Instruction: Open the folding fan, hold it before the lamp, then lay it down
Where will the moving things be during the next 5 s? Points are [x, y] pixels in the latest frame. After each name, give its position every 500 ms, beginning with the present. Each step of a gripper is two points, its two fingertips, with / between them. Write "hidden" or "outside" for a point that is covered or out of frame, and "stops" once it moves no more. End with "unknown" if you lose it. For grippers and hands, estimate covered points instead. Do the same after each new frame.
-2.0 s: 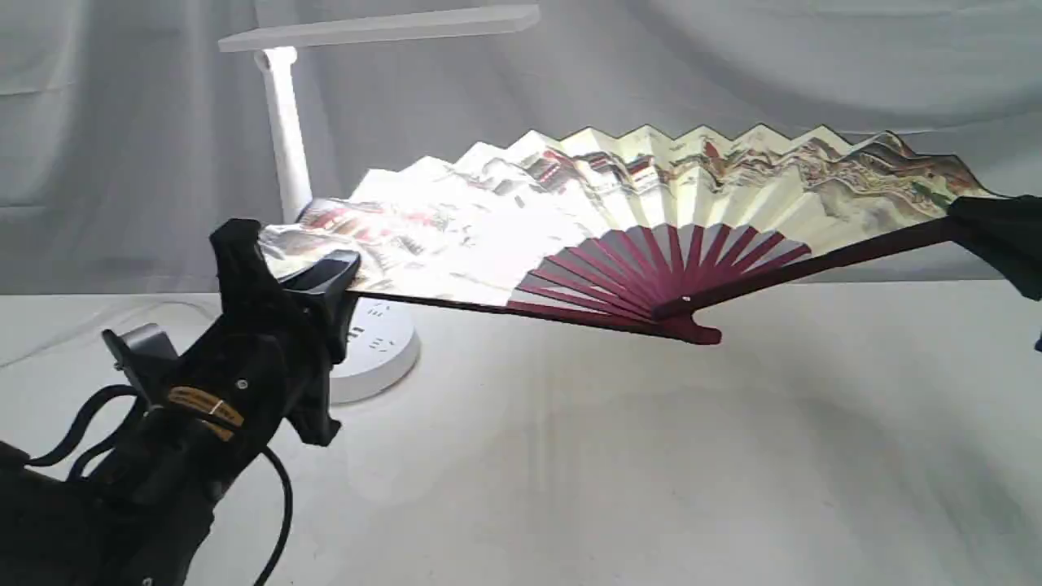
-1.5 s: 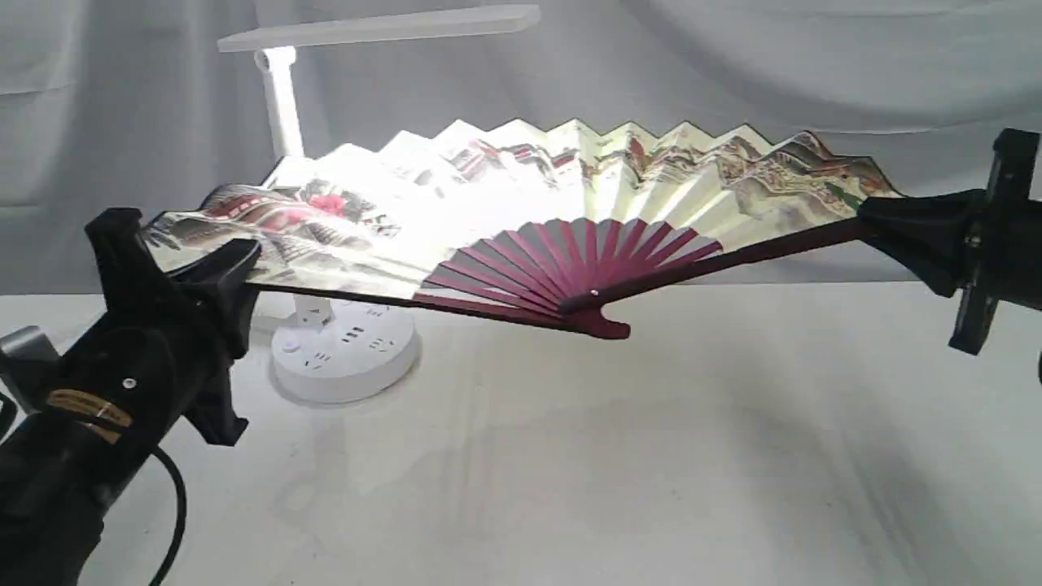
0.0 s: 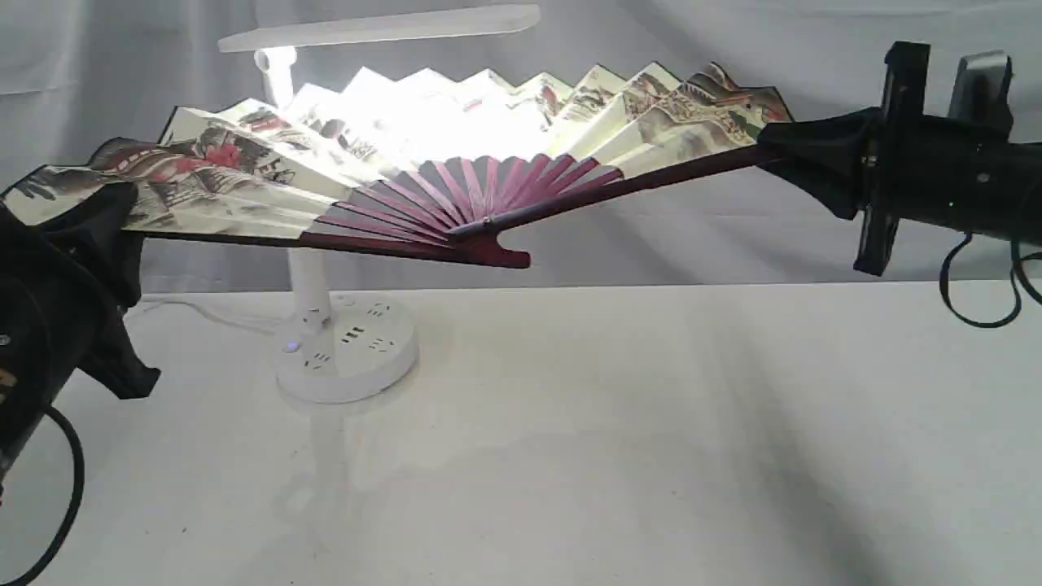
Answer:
painted folding fan: [415, 168] [415, 138] [415, 138] [415, 138] [415, 138] [415, 138] [415, 139] [415, 140] [425, 184] [463, 234] [537, 278]
robot's left gripper: [131, 195]/[127, 189] [126, 190]/[121, 184] [126, 190]/[121, 184] [123, 189]/[119, 183] [123, 189]/[119, 183] [123, 189]/[119, 183] [123, 189]/[119, 183] [123, 189]/[119, 183] [136, 227]/[132, 222] [183, 238]/[180, 232] [244, 291]/[242, 286]
robot's right gripper: [761, 139]/[761, 154] [772, 99]/[772, 114] [772, 99]/[772, 114] [772, 99]/[771, 114] [772, 99]/[771, 114] [772, 98]/[771, 114] [771, 98]/[771, 114] [771, 98]/[771, 114] [764, 132]/[765, 147] [812, 218]/[812, 233] [882, 279]/[882, 294]

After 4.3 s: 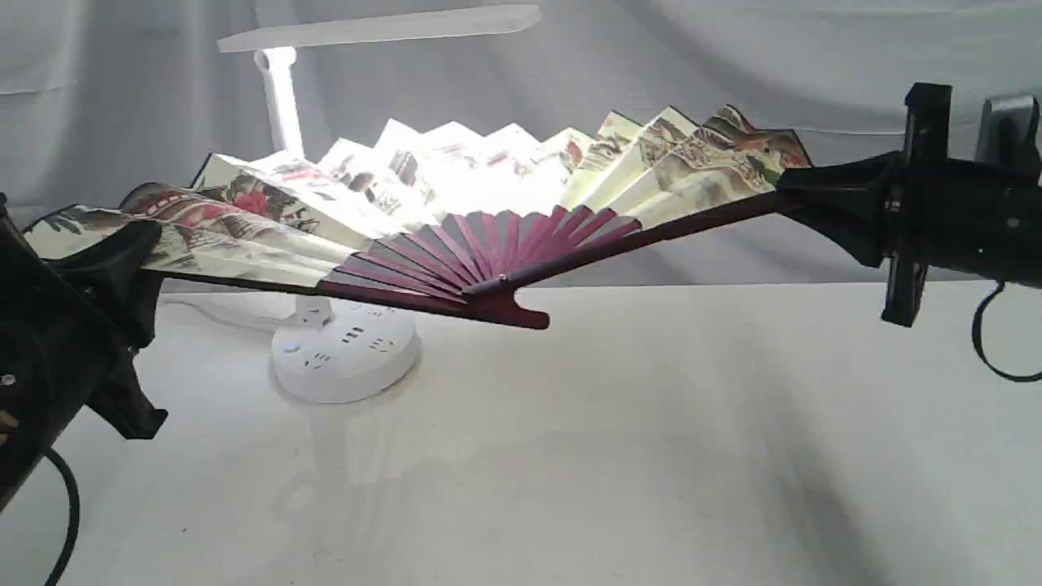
painted folding fan: [433, 216] [507, 261] [569, 294] [621, 321] [674, 348] [681, 378] [648, 368] [648, 371] [659, 389] [669, 400] [676, 410]
robot's left gripper: [159, 234]/[155, 228] [217, 253]/[214, 248] [301, 325]/[299, 321] [364, 336]/[363, 333] [423, 345]/[422, 342] [443, 373]/[442, 370] [420, 371]/[419, 368] [421, 374]/[420, 370] [424, 390]/[411, 337] [401, 407]/[401, 342] [378, 429]/[405, 361]
robot's right gripper: [778, 186]/[778, 201] [859, 255]/[859, 270] [907, 288]/[907, 303] [956, 320]/[957, 334] [989, 369]/[990, 384] [988, 411]/[990, 425] [938, 391]/[942, 406] [937, 394]/[941, 409] [931, 396]/[950, 443] [937, 389]/[969, 450] [969, 379]/[1015, 440]

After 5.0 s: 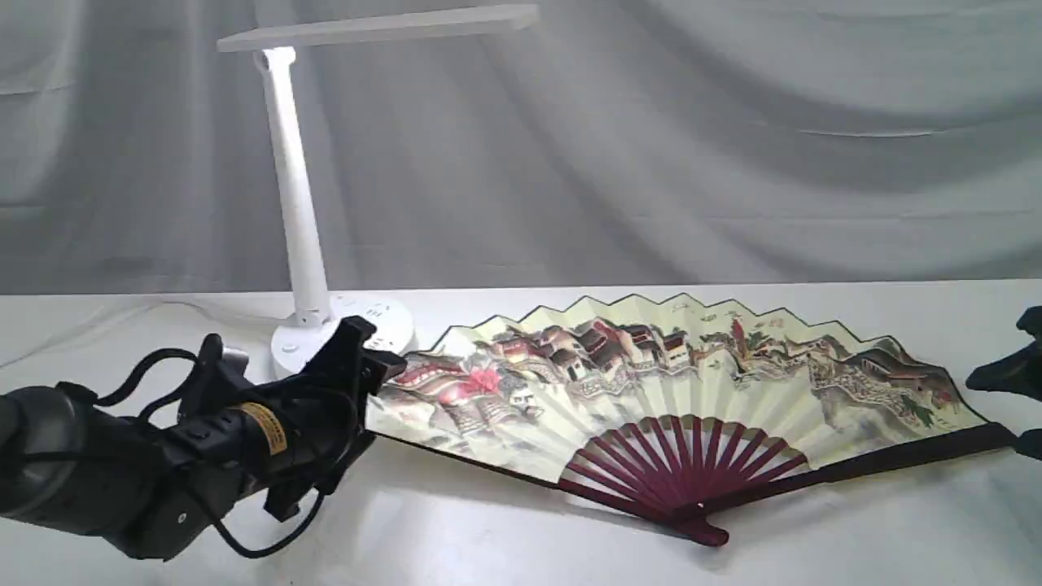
robot's left gripper: [378, 429]/[405, 361] [323, 437]/[380, 383] [204, 443]/[293, 415] [144, 443]/[218, 442] [124, 473]/[124, 473] [56, 487]/[56, 487] [46, 510]/[46, 510] [59, 503]/[59, 503] [61, 497]/[61, 497] [56, 491]/[56, 491] [63, 501]/[64, 501]
robot's right gripper: [969, 379]/[1015, 440] [986, 410]/outside [898, 452]/[964, 489] [928, 446]/[1008, 452] [916, 500]/[994, 486] [964, 520]/[968, 520] [976, 492]/[976, 492] [1017, 517]/[1017, 517] outside [1036, 504]/[1036, 504] [1006, 455]/[1006, 455]

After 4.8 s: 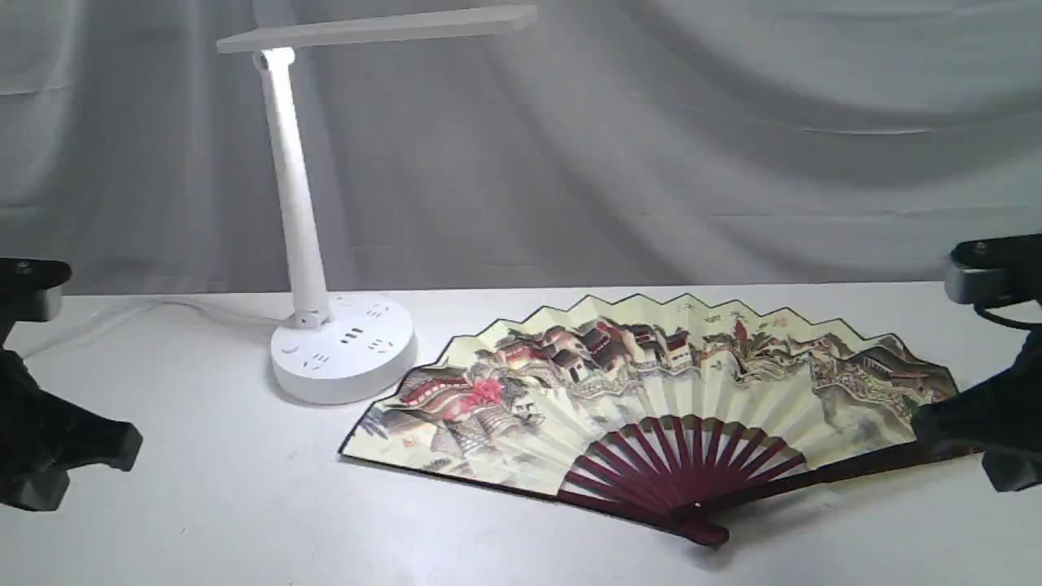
robot's left gripper: [54, 494]/[54, 494] [36, 438]/[36, 438] outside outside outside outside outside outside outside outside outside
robot's right gripper: [1006, 479]/[1006, 479] [1010, 468]/[1010, 468] outside outside outside outside outside outside outside outside outside

